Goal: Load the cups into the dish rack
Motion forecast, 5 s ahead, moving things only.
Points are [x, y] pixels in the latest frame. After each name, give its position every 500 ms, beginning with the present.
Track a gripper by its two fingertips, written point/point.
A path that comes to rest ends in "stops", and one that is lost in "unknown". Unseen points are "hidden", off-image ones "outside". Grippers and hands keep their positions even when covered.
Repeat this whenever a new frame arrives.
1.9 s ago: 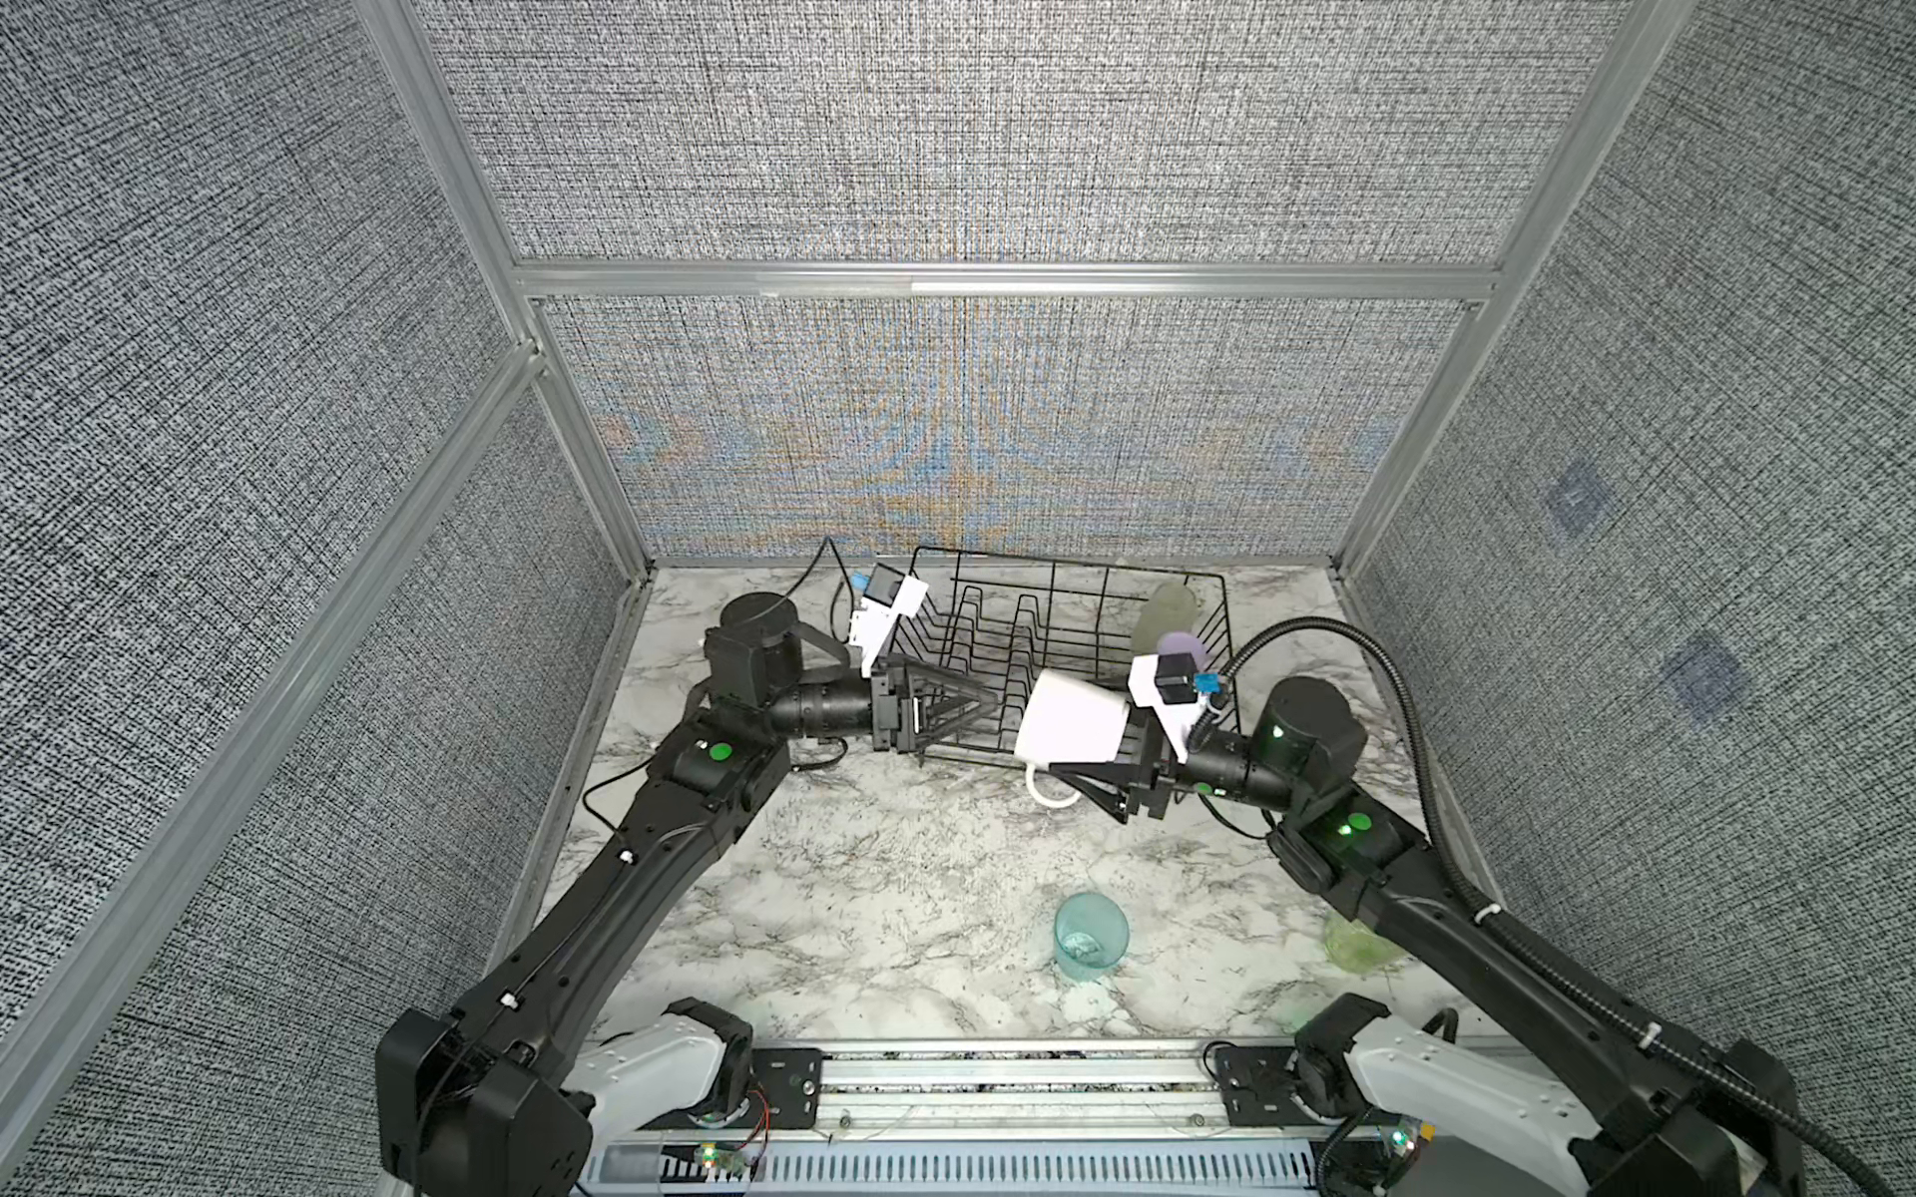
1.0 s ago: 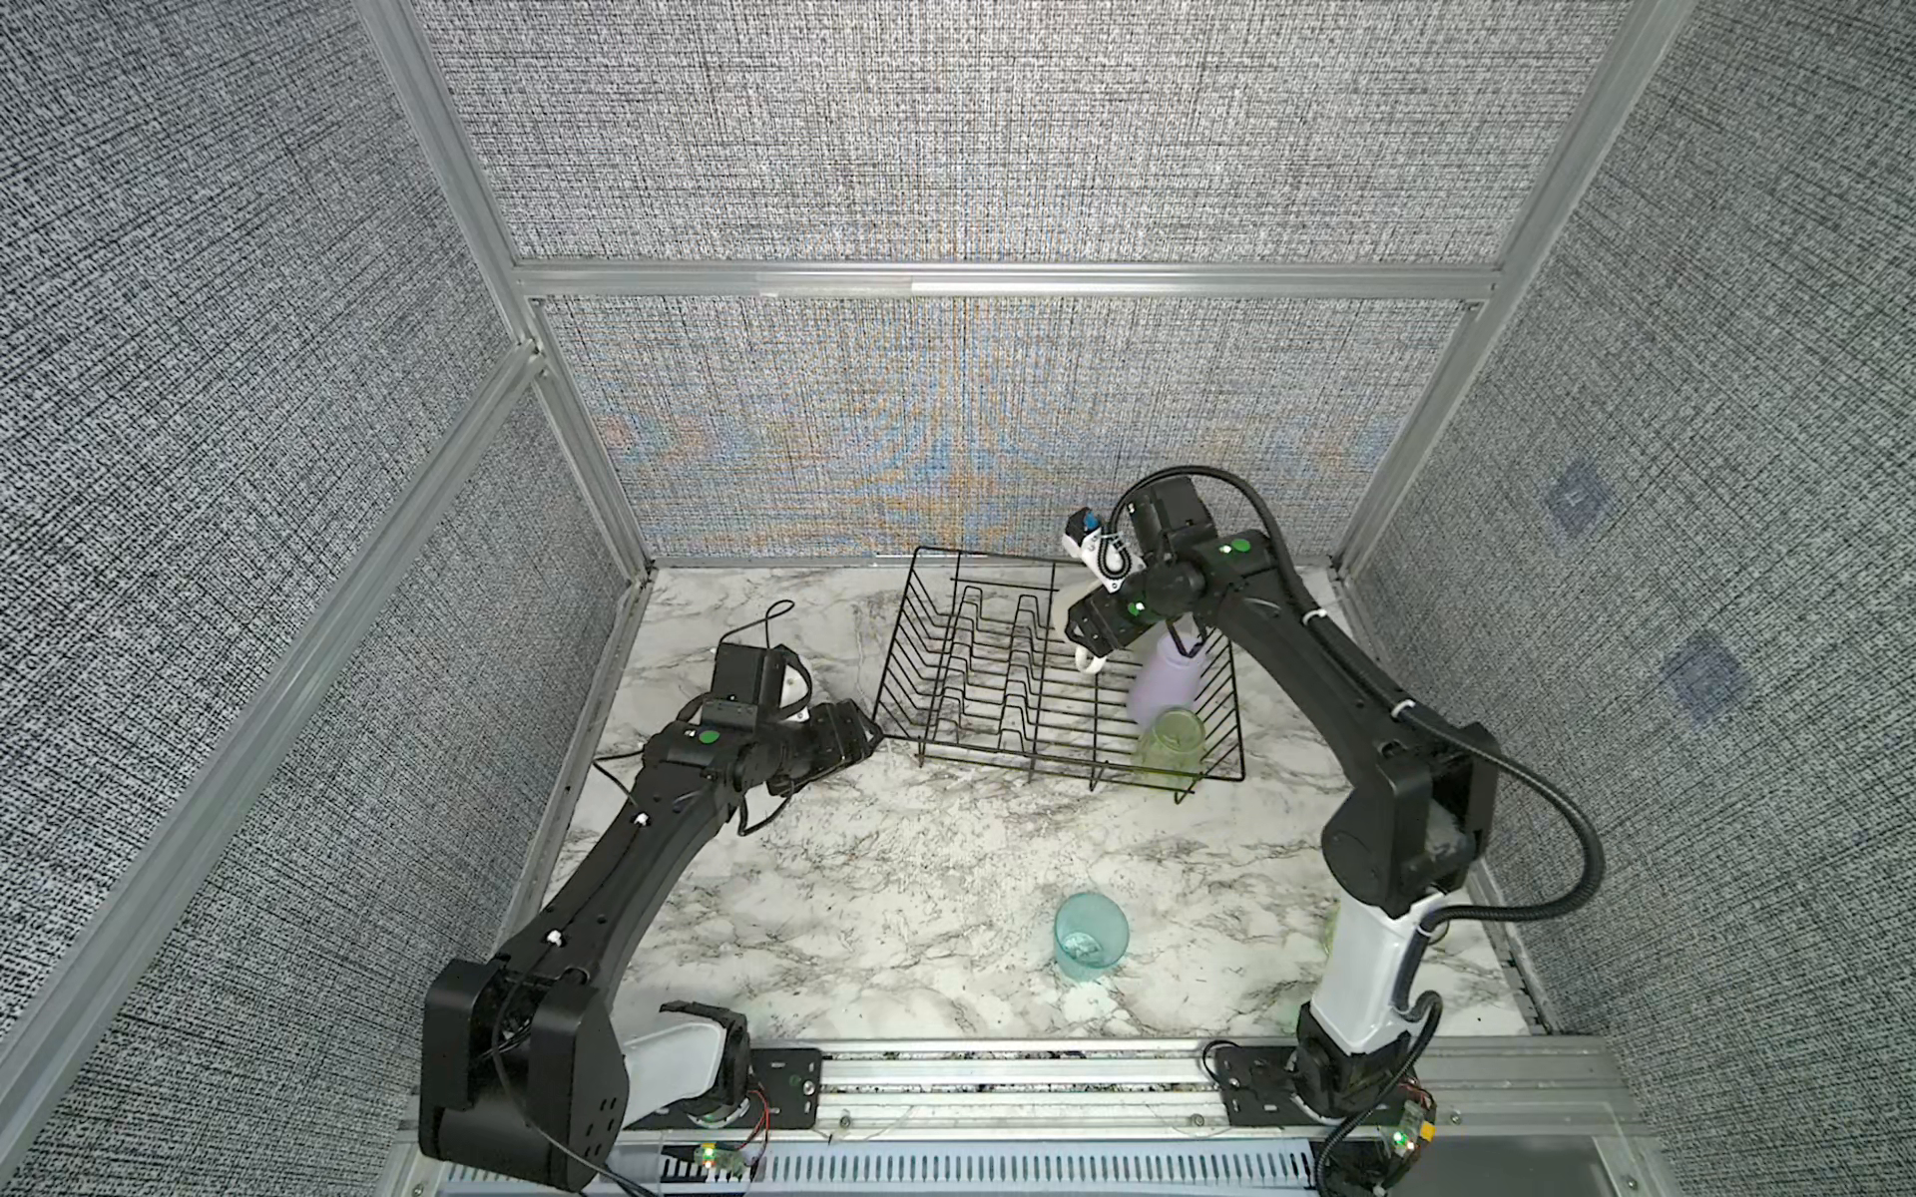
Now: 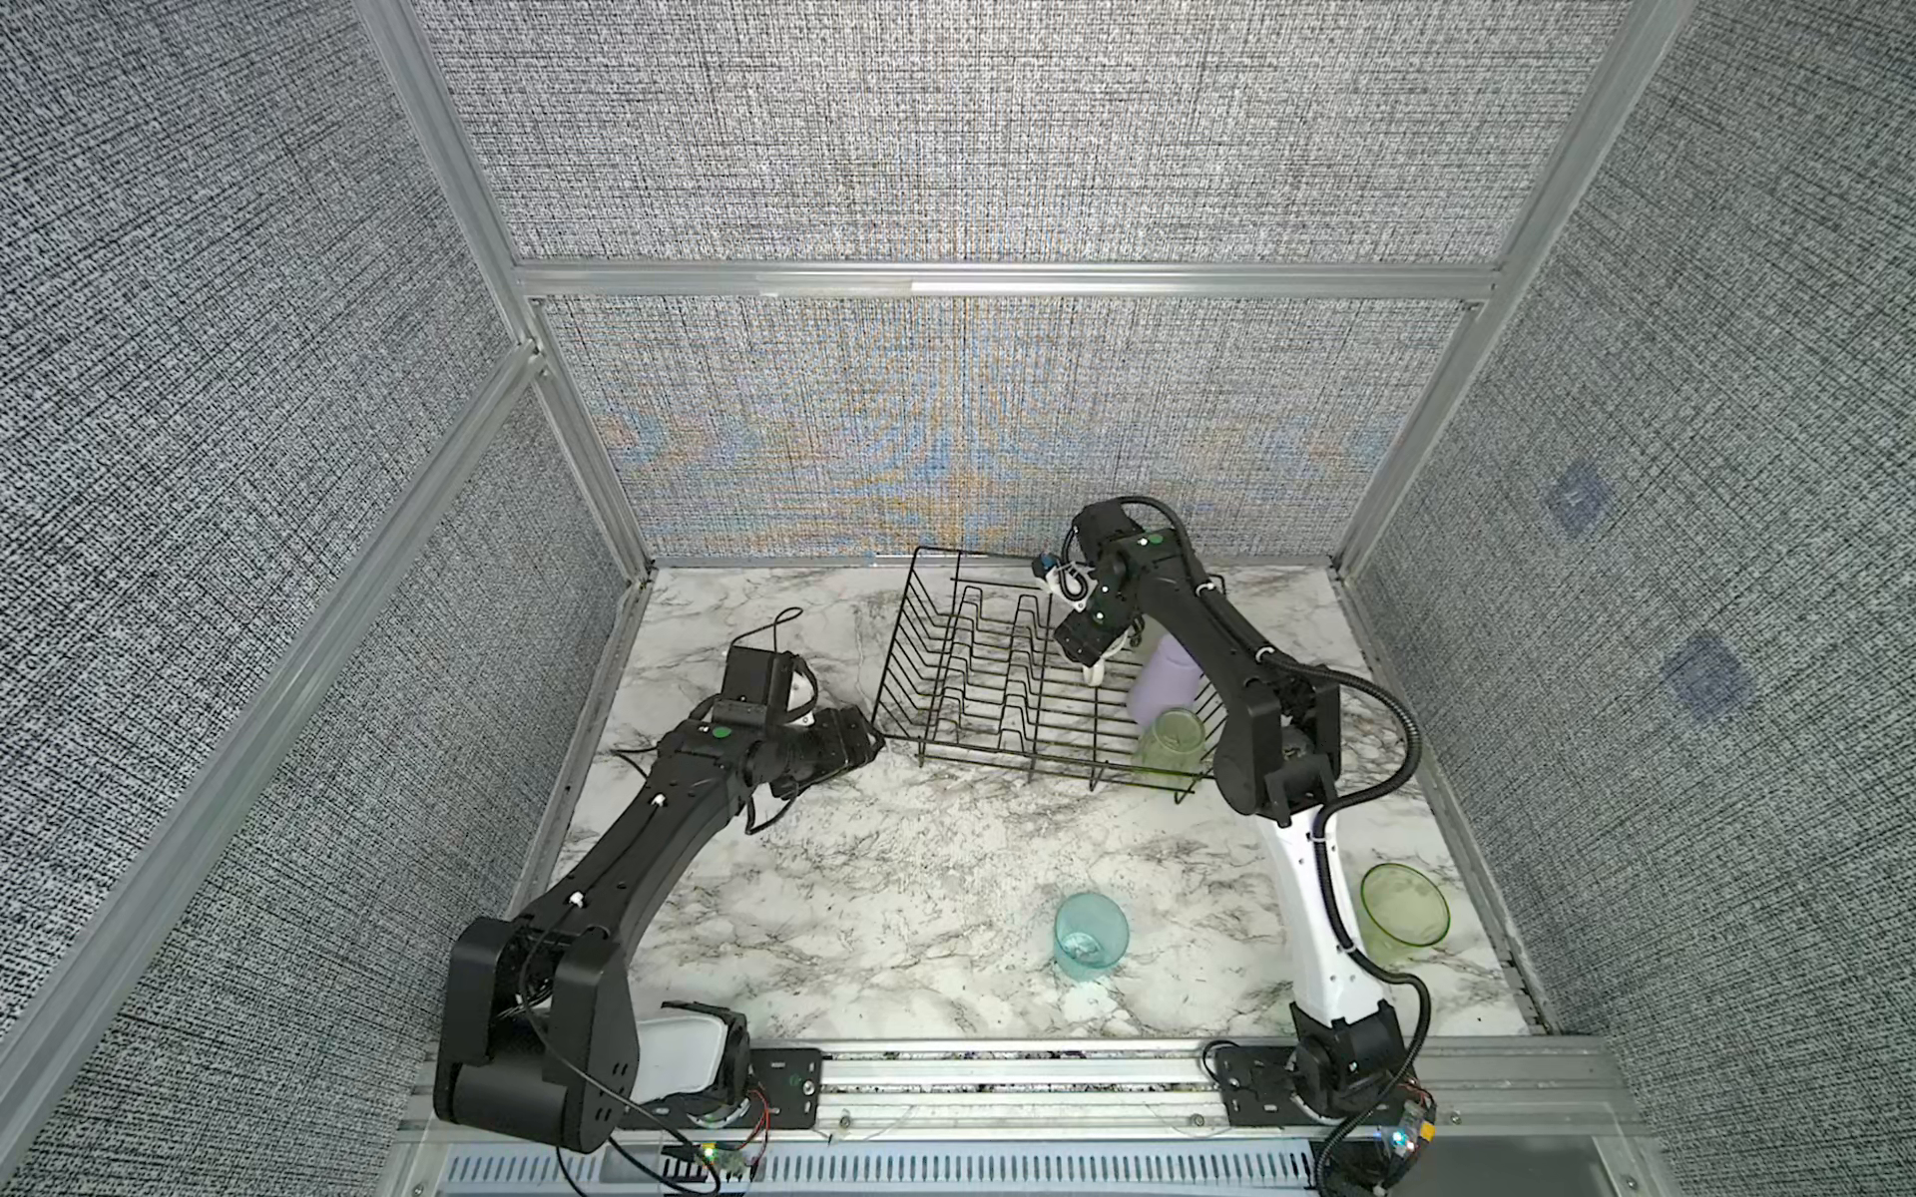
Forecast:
teal translucent cup: [1090, 934] [1090, 934] [1090, 934] [1090, 934] [1090, 934] [1090, 934] [1085, 926] [1064, 890] [1031, 815] [1039, 802] [1051, 790]
robot's left gripper: [829, 765]/[881, 741] [833, 761]/[885, 737] [832, 759]/[885, 735] [843, 766]/[894, 751] [941, 838]/[989, 854] [1030, 888]/[1084, 929] [1058, 906]/[1085, 929] [1053, 886]/[1056, 889] [1007, 796]/[1011, 798] [1031, 789]/[1032, 790] [1044, 777]/[1045, 778]
robot's right gripper: [1073, 653]/[1108, 615] [1072, 651]/[1106, 613] [1072, 641]/[1110, 598] [1062, 615]/[1105, 571] [1123, 616]/[1197, 576] [1220, 661]/[1315, 639] [1237, 699]/[1332, 680] [1226, 709]/[1318, 694] [1144, 764]/[1192, 704] [1110, 904]/[1101, 785] [1047, 856]/[1058, 765]

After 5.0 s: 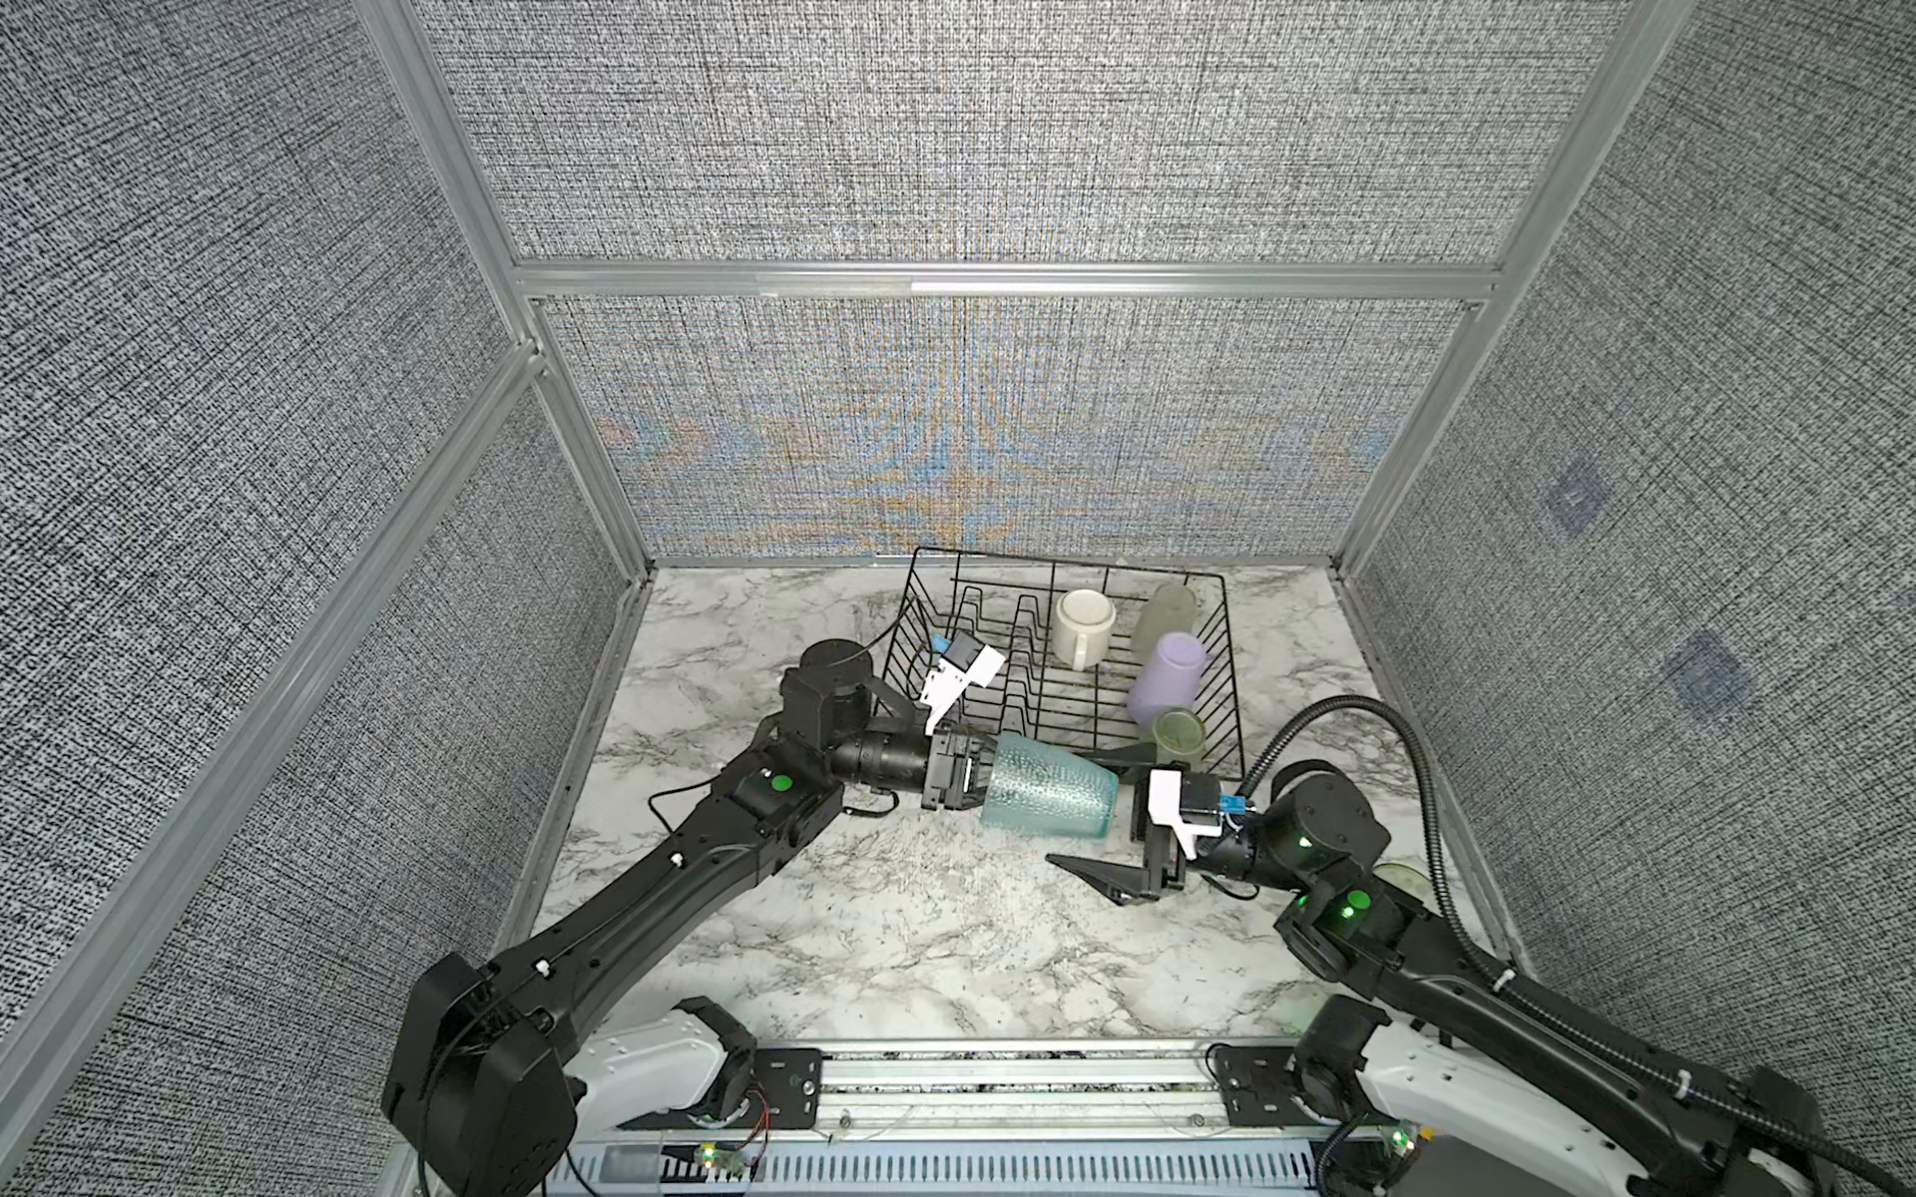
teal translucent cup: [1051, 790] [1060, 775] [1062, 773] [1067, 750] [1075, 703] [1066, 695] [1078, 690] [1081, 697] [1089, 696] [1081, 685] [1078, 676]
robot's left gripper: [1044, 777]/[1045, 778] [1055, 766]/[1056, 767] [1061, 765]/[1062, 767] [1004, 733]/[1018, 730] [872, 719]/[904, 710] [749, 781]/[815, 757] [739, 789]/[808, 767] [745, 789]/[814, 768] [747, 786]/[816, 766] [752, 785]/[820, 766] [785, 780]/[848, 765]
robot's right gripper: [1047, 856]/[1058, 765] [1029, 825]/[1047, 742] [1022, 810]/[1037, 739] [1043, 784]/[1062, 722] [1057, 728]/[1090, 689] [1051, 708]/[1090, 679] [1064, 699]/[1103, 674] [1062, 709]/[1102, 684] [1071, 701]/[1114, 676] [1063, 684]/[1102, 666] [1056, 672]/[1108, 649]

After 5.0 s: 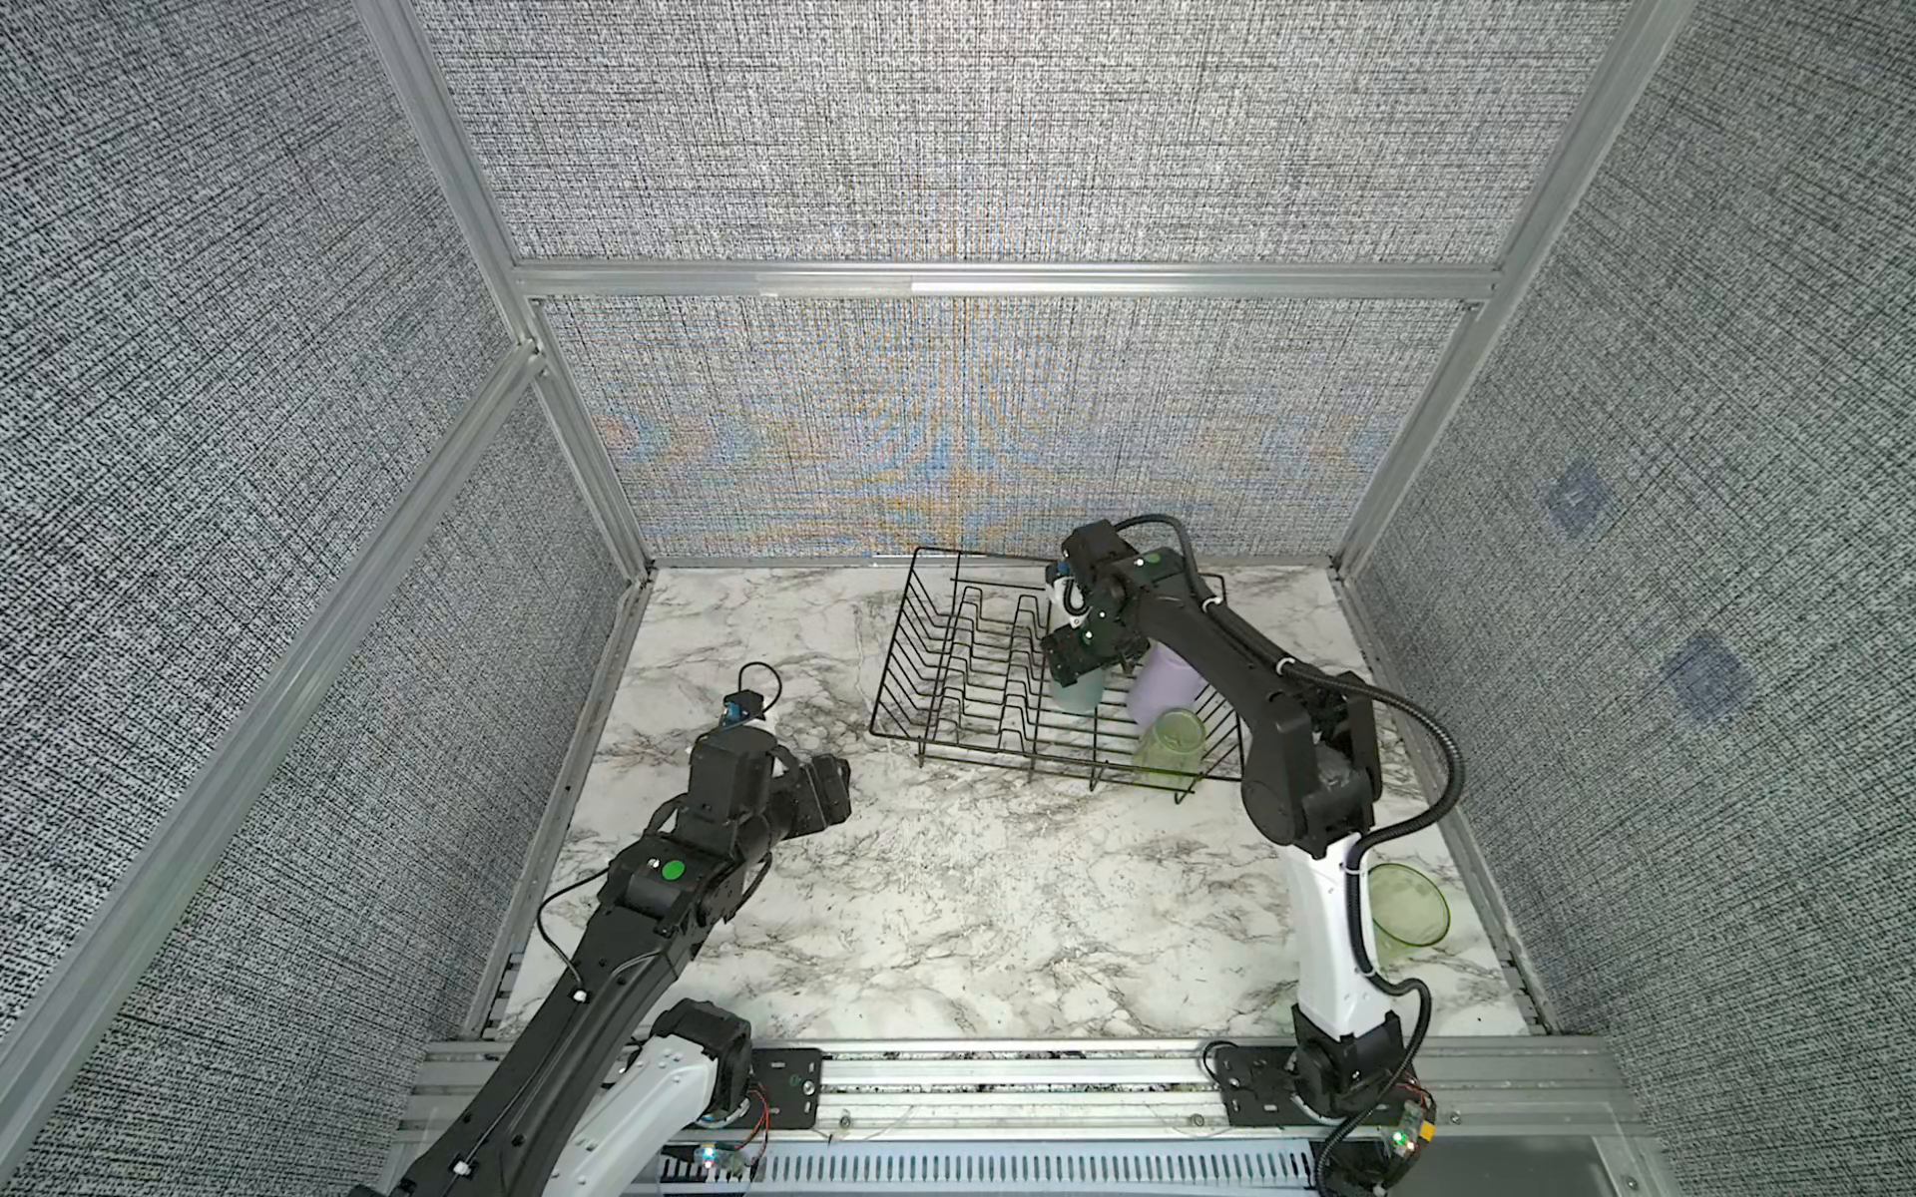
tall green translucent cup: [1386, 919] [1386, 919] [1386, 919] [1386, 919] [1383, 915] [1368, 896] [1324, 850] [1234, 886] [1054, 880] [1014, 880] [1009, 880]
robot's left gripper: [780, 783]/[844, 767] [857, 757]/[916, 761] [877, 739]/[940, 753] [884, 713]/[948, 729] [892, 710]/[956, 726] [890, 713]/[954, 730] [887, 714]/[951, 730] [876, 724]/[944, 736] [805, 757]/[878, 745] [795, 783]/[868, 767] [845, 788]/[911, 785]
robot's right gripper: [1056, 674]/[1106, 652] [1073, 635]/[1141, 612] [1235, 662]/[1320, 688] [1368, 811]/[1459, 879] [1349, 870]/[1429, 940] [1344, 862]/[1407, 913] [1304, 819]/[1370, 864] [1209, 861]/[1283, 872] [1024, 877]/[1087, 851] [986, 887]/[1046, 855] [978, 882]/[1055, 842]

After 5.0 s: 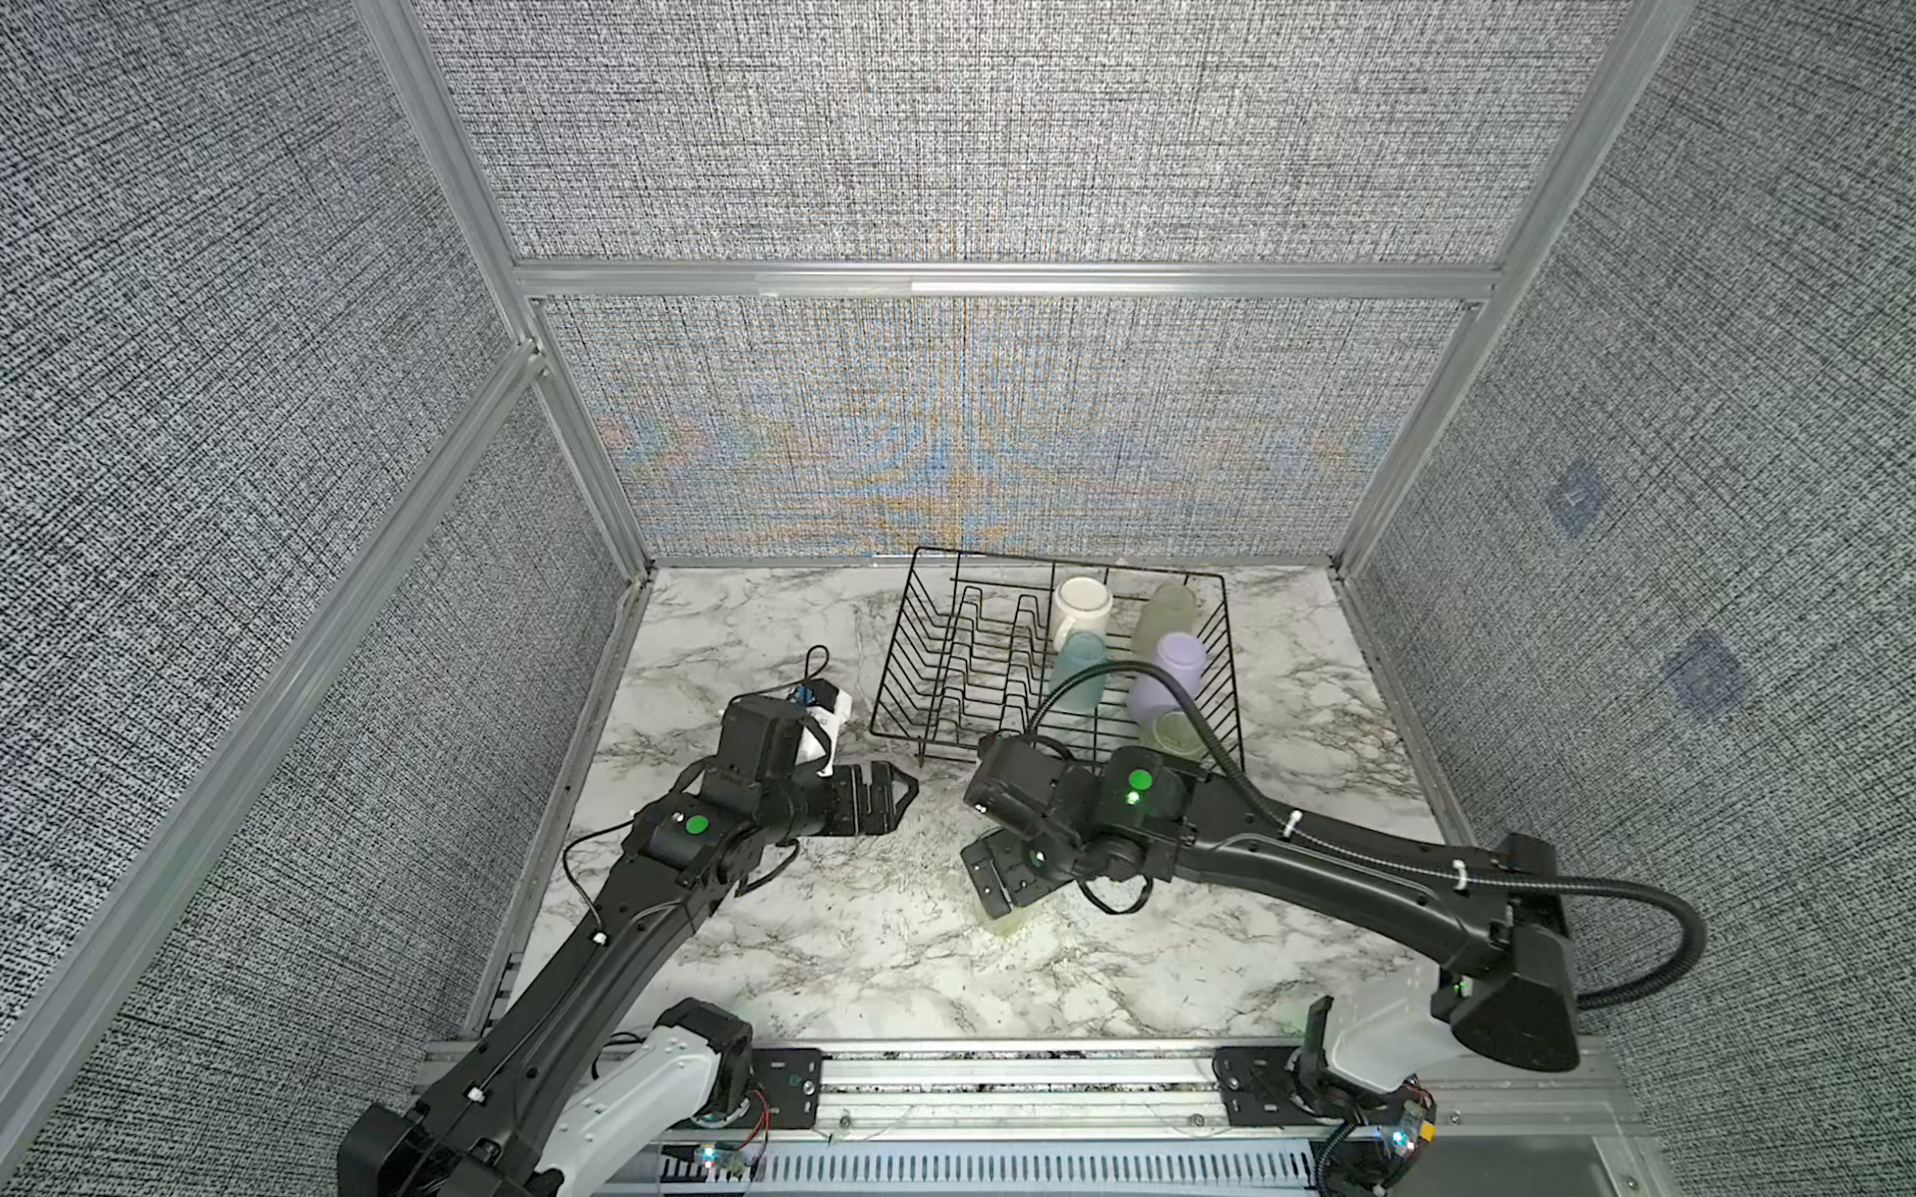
tall green translucent cup: [1009, 880] [1009, 880] [1004, 881] [993, 877] [1006, 853] [1022, 841] [1025, 837] [1021, 819] [1036, 817] [1033, 820] [1069, 754]
robot's left gripper: [849, 789]/[915, 787] [930, 819]/[984, 835] [956, 849]/[997, 866] [970, 865]/[973, 866] [964, 827]/[968, 828] [994, 834]/[995, 834] [1003, 825]/[1003, 826] [1007, 810]/[1007, 810] [1014, 805]/[1014, 805] [1014, 805]/[1020, 808] [940, 767]/[963, 765]
robot's right gripper: [979, 879]/[1056, 839] [1101, 789]/[1187, 772] [1087, 794]/[1167, 776] [1086, 811]/[1164, 796] [1069, 840]/[1121, 787] [1054, 912]/[1078, 811] [1023, 887]/[1038, 795] [1021, 866]/[1036, 785] [1030, 864]/[1049, 788] [1026, 866]/[1044, 795] [1063, 794]/[1089, 736]

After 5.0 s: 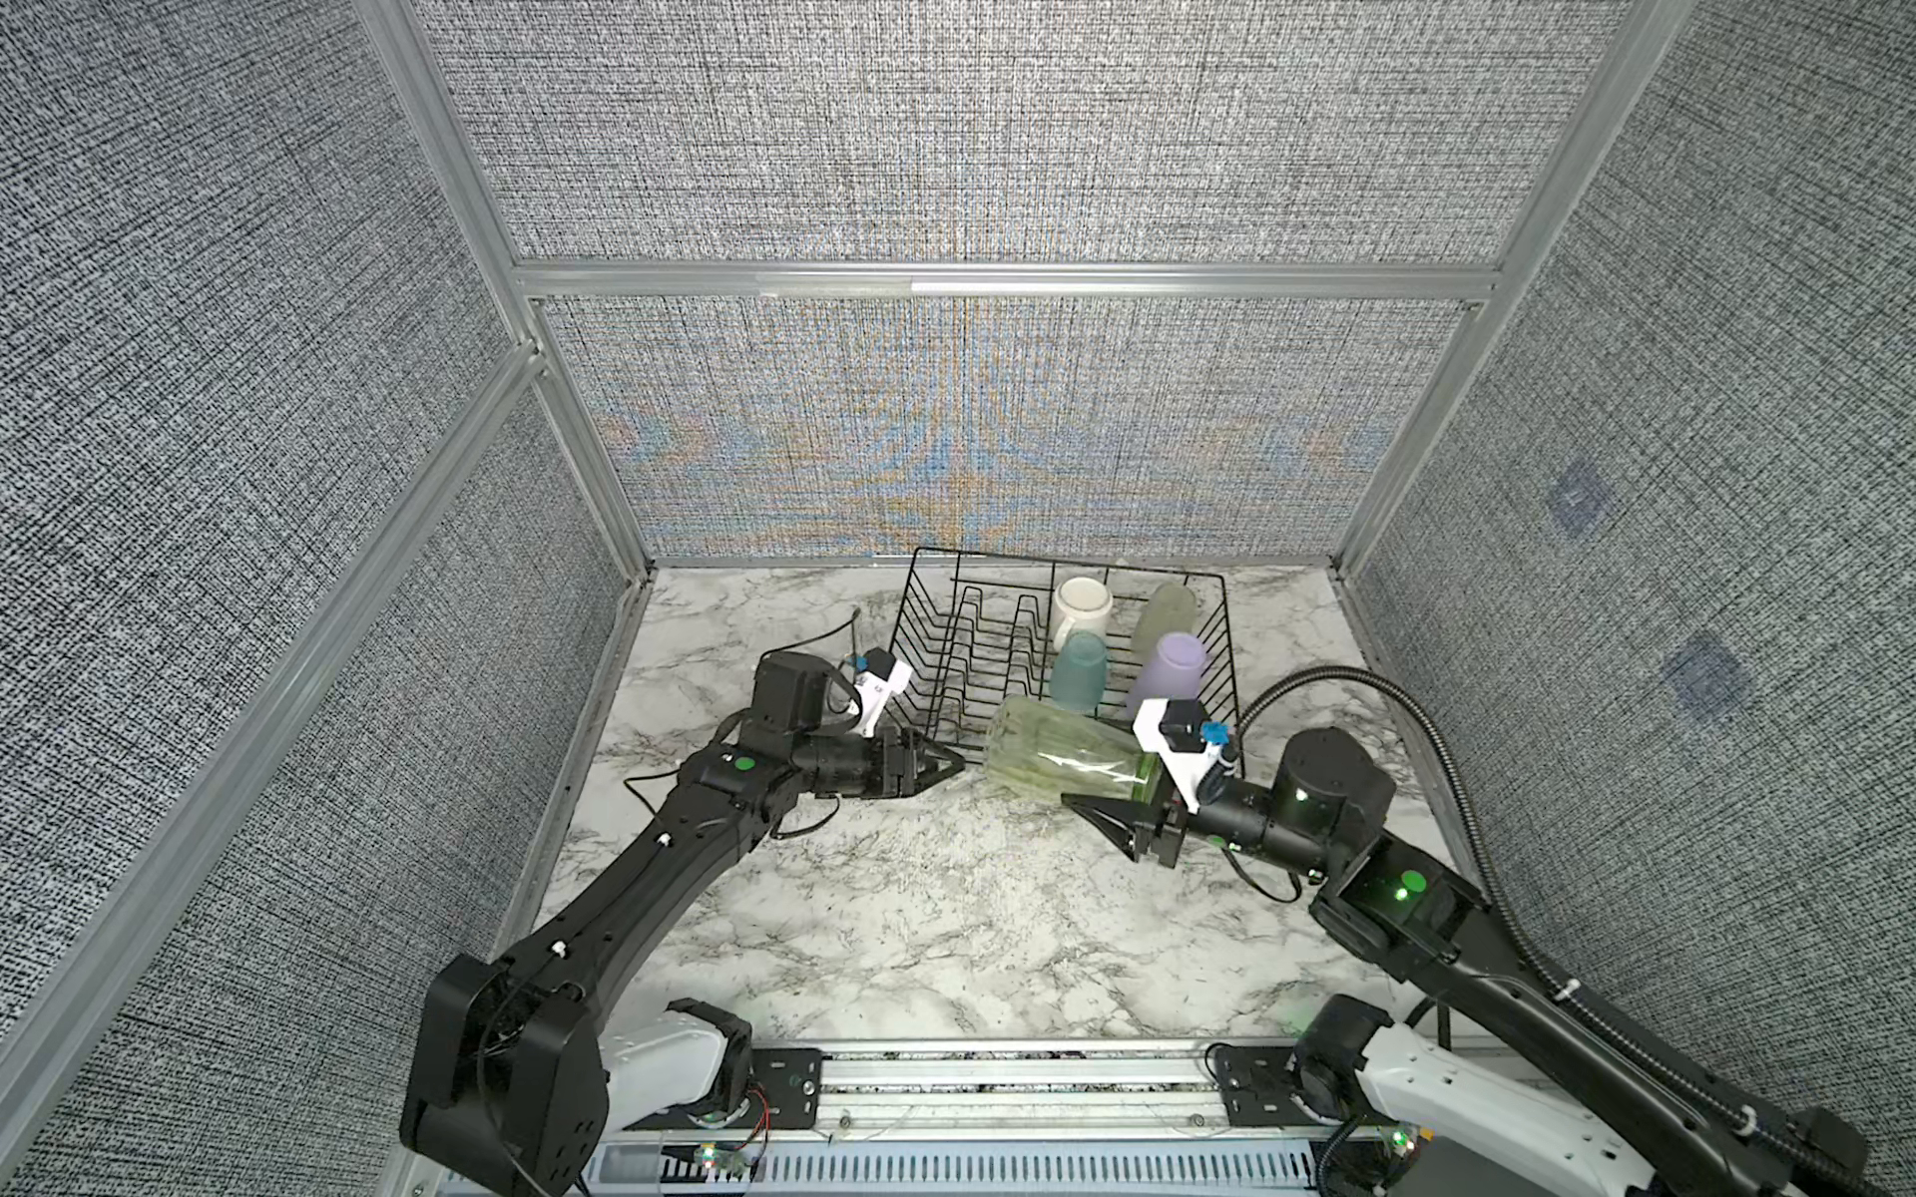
tall green translucent cup: [1069, 754] [1089, 711] [1098, 689] [1087, 700] [1081, 708] [1080, 713] [1078, 716] [1078, 718] [1078, 718] [1073, 714] [1052, 697]
robot's left gripper: [940, 767]/[963, 765] [803, 785]/[851, 774] [783, 788]/[832, 776] [784, 788]/[833, 776] [785, 794]/[833, 778] [772, 802]/[819, 782] [741, 783]/[803, 753] [713, 748]/[797, 722] [713, 759]/[796, 734] stops
robot's right gripper: [1063, 794]/[1089, 735] [1090, 712]/[1129, 681] [1090, 687]/[1137, 666] [1070, 706]/[1117, 691] [1057, 716]/[1103, 701] [1054, 716]/[1115, 695] [1068, 684]/[1138, 662] [1169, 707]/[1252, 687] [1266, 727]/[1322, 754] [1218, 734]/[1226, 739] [1175, 727]/[1182, 730]

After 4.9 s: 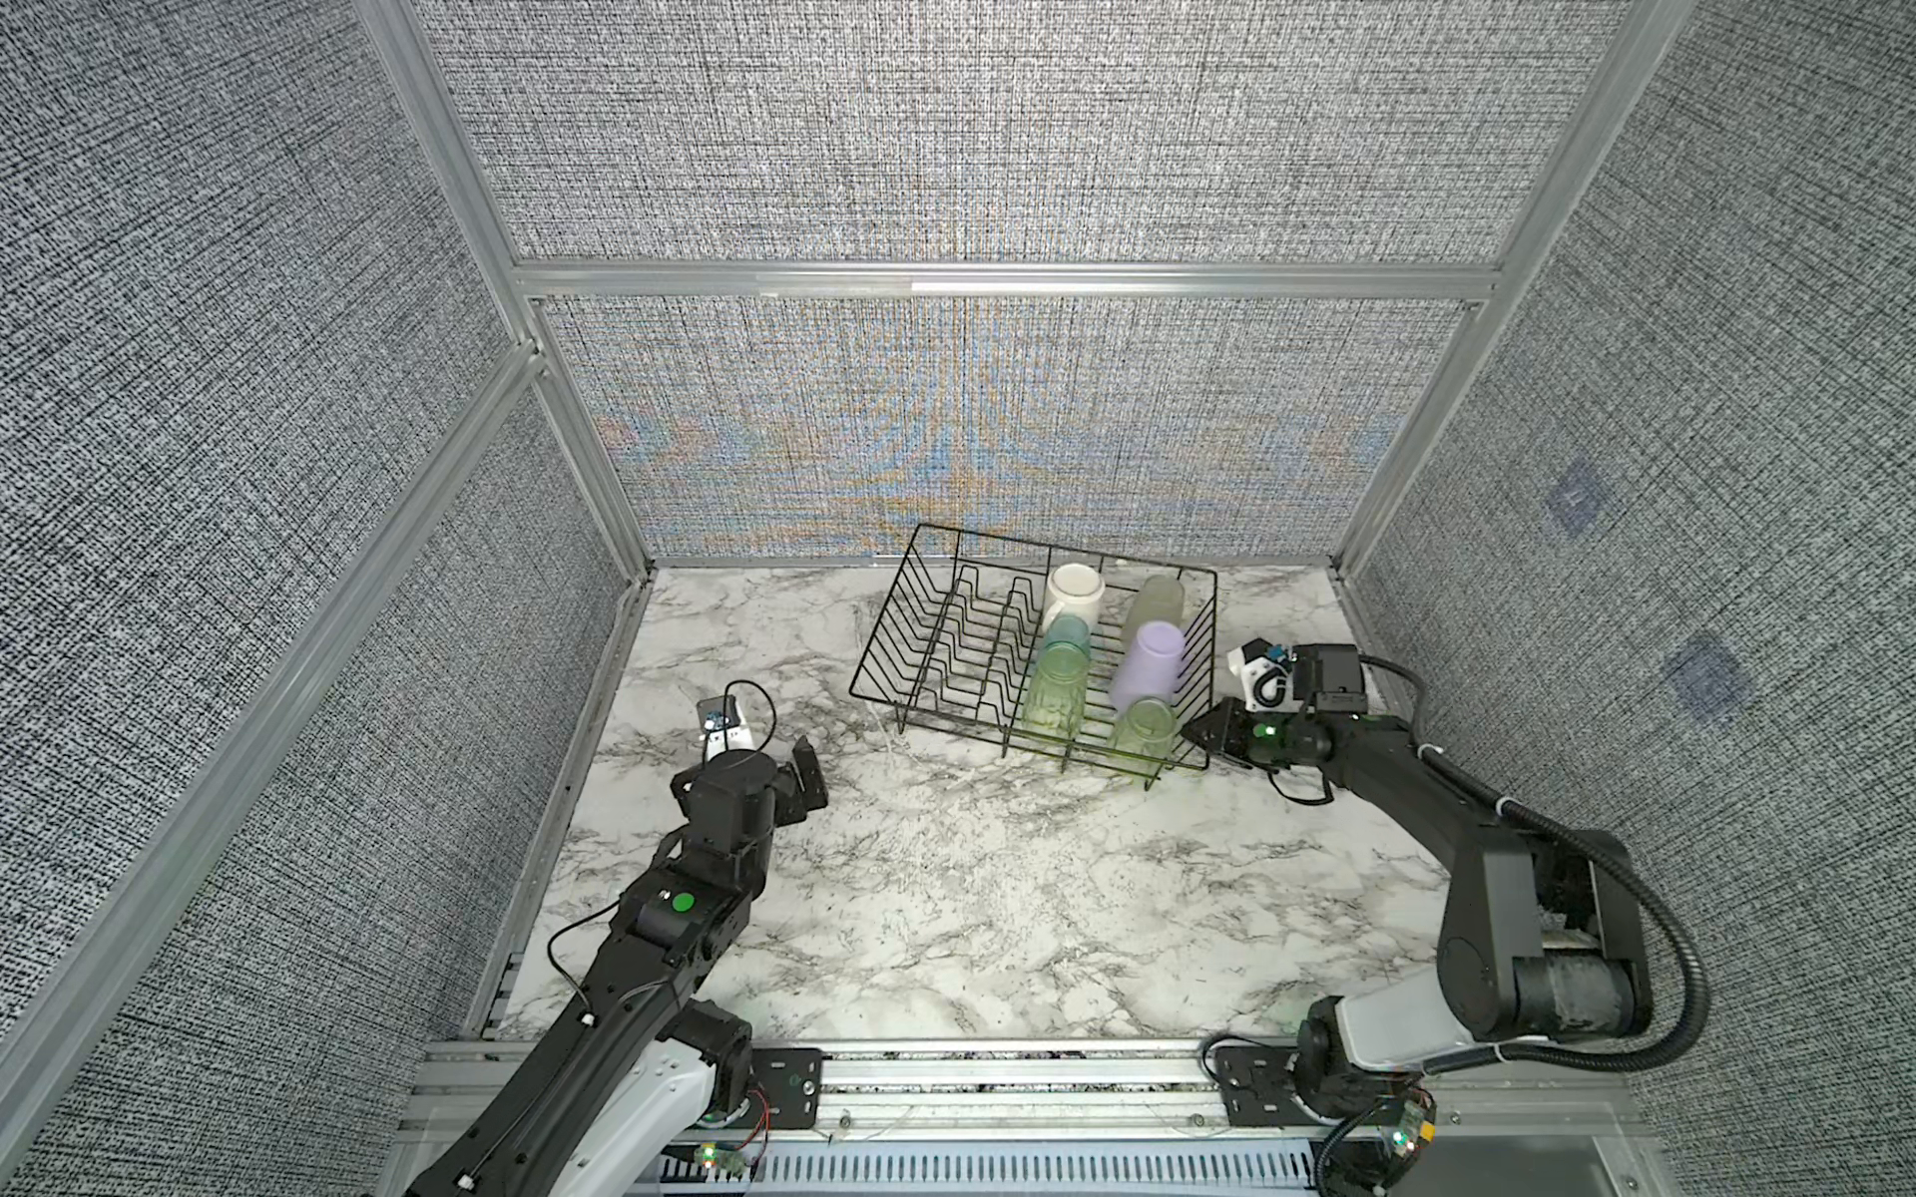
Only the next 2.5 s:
robot's left gripper: [718, 761]/[802, 742] [707, 767]/[791, 747] [708, 751]/[793, 739] [711, 750]/[789, 752] [690, 729]/[767, 724] [697, 721]/[772, 715]
robot's right gripper: [1180, 731]/[1187, 734] [1176, 733]/[1196, 738] [1221, 756]/[1291, 769] [1209, 755]/[1278, 752] [1199, 712]/[1269, 710] [1198, 721]/[1268, 718]

